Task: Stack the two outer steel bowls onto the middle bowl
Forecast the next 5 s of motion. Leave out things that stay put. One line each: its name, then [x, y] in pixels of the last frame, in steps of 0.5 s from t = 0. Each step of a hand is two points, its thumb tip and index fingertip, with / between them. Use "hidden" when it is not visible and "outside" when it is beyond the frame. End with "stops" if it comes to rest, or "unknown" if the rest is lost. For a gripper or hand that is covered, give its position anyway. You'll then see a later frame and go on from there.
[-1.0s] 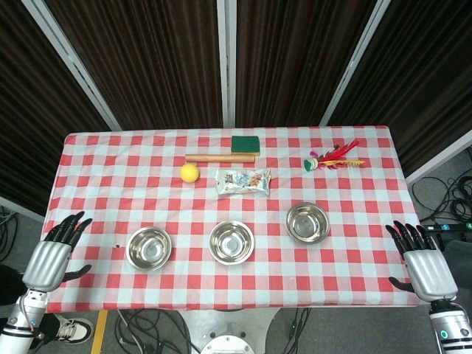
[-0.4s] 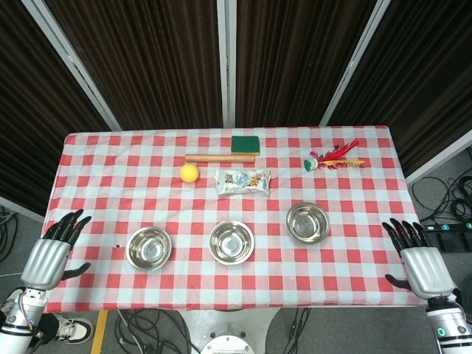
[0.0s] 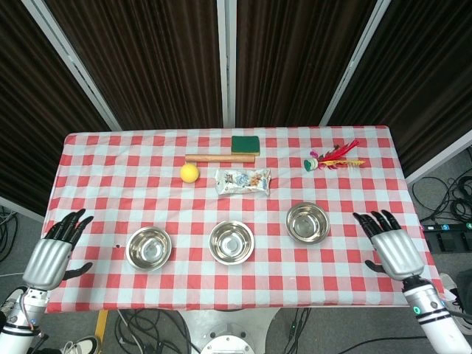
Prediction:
steel bowl: [308, 223] [308, 223] [308, 223] [306, 220] [302, 216] [294, 211] [268, 216] [236, 232] [231, 243] stops
left robot hand: [91, 264]/[93, 217] [87, 262]/[88, 215] [85, 262]/[84, 215] [84, 261]/[82, 214] [84, 260]/[82, 213] [84, 260]/[81, 213] [81, 260]/[78, 212] [74, 259]/[69, 211] [74, 257]/[69, 210] [89, 266]/[91, 221] [127, 283]/[148, 249]
right robot hand: [365, 262]/[353, 214] [326, 255]/[307, 222] [316, 252]/[299, 225] [307, 244]/[296, 222] [302, 239]/[293, 219] [296, 234]/[286, 216] [271, 235]/[262, 221] [242, 251]/[231, 237] [242, 254]/[223, 235] [283, 232]/[260, 200] [329, 224]/[308, 172]

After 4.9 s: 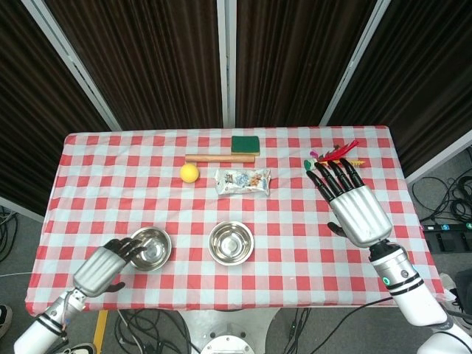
steel bowl: [148, 249] [148, 249] [148, 249] [149, 248] [150, 247] [154, 245] [157, 239] [191, 240] [221, 241] [230, 242] [232, 244]
left robot hand: [124, 284]/[146, 249] [137, 278]/[156, 249] [141, 275]/[156, 253] [143, 273]/[157, 253] [146, 270]/[160, 250] [146, 270]/[163, 250] [149, 264]/[167, 244] [184, 264]/[201, 246] [215, 263]/[232, 247] [219, 257]/[238, 240] [168, 235]/[187, 205]
right robot hand: [328, 224]/[307, 172] [333, 224]/[314, 171] [336, 223]/[318, 170] [339, 221]/[321, 167] [343, 219]/[327, 165] [347, 217]/[331, 163] [349, 214]/[336, 159] [359, 200]/[354, 140] [368, 193]/[369, 130] [371, 193]/[373, 130] [364, 209]/[359, 150]

